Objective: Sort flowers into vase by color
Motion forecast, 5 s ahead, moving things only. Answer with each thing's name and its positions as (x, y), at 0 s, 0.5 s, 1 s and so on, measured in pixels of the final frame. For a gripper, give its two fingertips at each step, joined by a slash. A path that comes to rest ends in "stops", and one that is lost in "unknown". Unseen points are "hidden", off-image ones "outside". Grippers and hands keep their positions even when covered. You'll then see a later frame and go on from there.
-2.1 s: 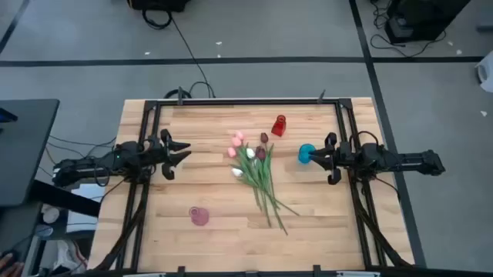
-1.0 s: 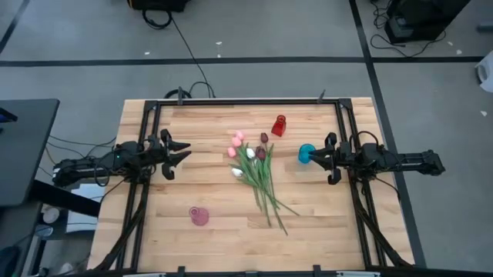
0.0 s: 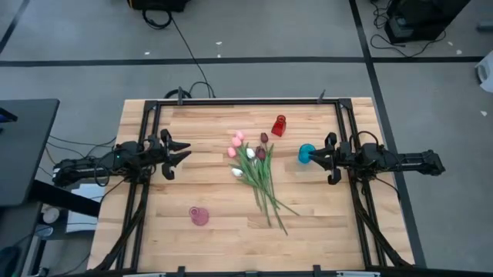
dark red tulip: (263, 178) (263, 178) (263, 178) (263, 178) (263, 178) (263, 178) (263, 178) (263, 178) (263, 178) (270, 168) (280, 152)
dark red tulip: (268, 163) (268, 163) (268, 163) (268, 163) (268, 163) (268, 163) (268, 163) (268, 163) (269, 163) (273, 163) (281, 165)
robot's left gripper: (191, 146)/(192, 153) (190, 145)/(191, 152) (181, 137)/(180, 143) (181, 129)/(181, 135) (222, 134)/(224, 139) (255, 165)/(260, 169) (265, 184)/(271, 187) (265, 179)/(272, 182) (265, 178)/(273, 181) (268, 176)/(268, 177) (279, 151)/(280, 151)

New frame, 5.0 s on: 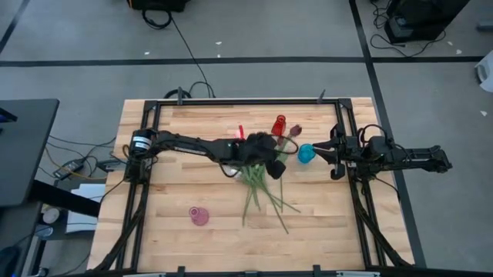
dark red tulip: (280, 152) (293, 119) (289, 92) (286, 84) (286, 88) (282, 90) stops
robot's left gripper: (279, 151)/(280, 151) (294, 119)/(294, 120) (288, 89)/(289, 90) (287, 86)/(287, 87) (289, 100)/(289, 101) (280, 106)/(284, 113) (263, 141)/(268, 148) (270, 160)/(275, 164) (278, 169)/(281, 171) (280, 167)/(284, 171) (278, 167)/(285, 173)

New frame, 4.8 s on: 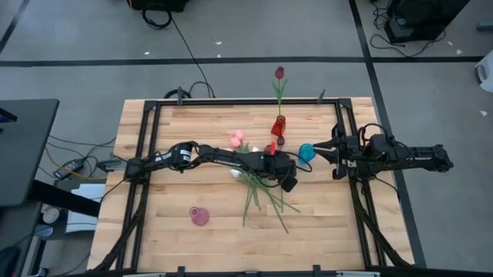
dark red tulip: (281, 165) (278, 165) (275, 153) (285, 133) (295, 127) (295, 109) (294, 92) (298, 90) (299, 92) (303, 102) (301, 104)
robot's left gripper: (278, 168)/(285, 175) (277, 167)/(278, 167) (271, 154)/(271, 154) (276, 135)/(276, 135) (289, 135)/(289, 135) (288, 112)/(288, 112) (288, 99)/(288, 99) (296, 97)/(296, 97) (295, 98)/(295, 98) (295, 107)/(295, 107) (293, 109)/(294, 111)
robot's right gripper: (313, 150)/(313, 145) (313, 150)/(313, 145) (313, 151)/(313, 146) (313, 156)/(312, 151) (316, 171)/(314, 166) (314, 165)/(313, 160) (315, 159)/(314, 155) stops

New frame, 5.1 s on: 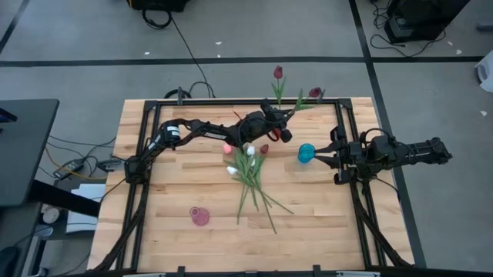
dark red tulip: (256, 173) (256, 173) (256, 173) (256, 173) (248, 166) (281, 136) (292, 101) (292, 99) (293, 101) (295, 103) (297, 103)
white tulip: (247, 176) (247, 176) (247, 176) (247, 176) (238, 169) stops
robot's left gripper: (292, 109)/(294, 113) (281, 121)/(285, 128) (260, 155)/(265, 159) (261, 152)/(264, 155) (263, 155)/(263, 156) (296, 124)/(296, 124) (298, 90)/(298, 91) (297, 86)/(297, 87) (298, 90)/(298, 90) (296, 98)/(297, 100) (277, 117)/(280, 124)

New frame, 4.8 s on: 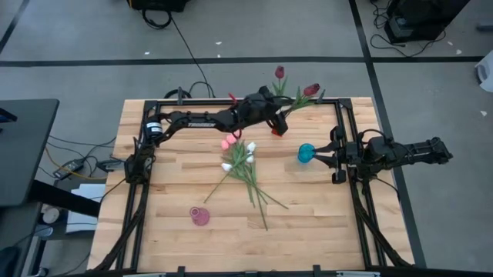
white tulip: (235, 167) (235, 167) (235, 167) (235, 167) (238, 159) (269, 167) (232, 183) (205, 194) (197, 199) stops
robot's left gripper: (288, 101)/(292, 109) (250, 145)/(255, 152) (235, 157)/(240, 163) (233, 160)/(237, 165) (241, 154)/(241, 154) (264, 168)/(264, 169) (232, 190)/(232, 190) (200, 195)/(201, 196) (197, 202)/(197, 202) (191, 207)/(191, 208) (189, 203)/(190, 211)

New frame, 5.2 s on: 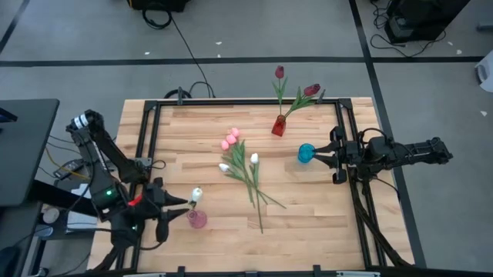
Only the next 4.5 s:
white tulip: (257, 185) (257, 185) (257, 185) (257, 185) (257, 185) (257, 185) (257, 185) (256, 185) (252, 181) (247, 173)
robot's left gripper: (188, 201)/(190, 209) (188, 169)/(191, 173) (199, 156)/(201, 159) (224, 150)/(226, 152) (251, 160)/(252, 162) (251, 165)/(255, 168) (254, 168)/(260, 172) (252, 169)/(258, 173) (249, 168)/(255, 172) (258, 163)/(258, 164)

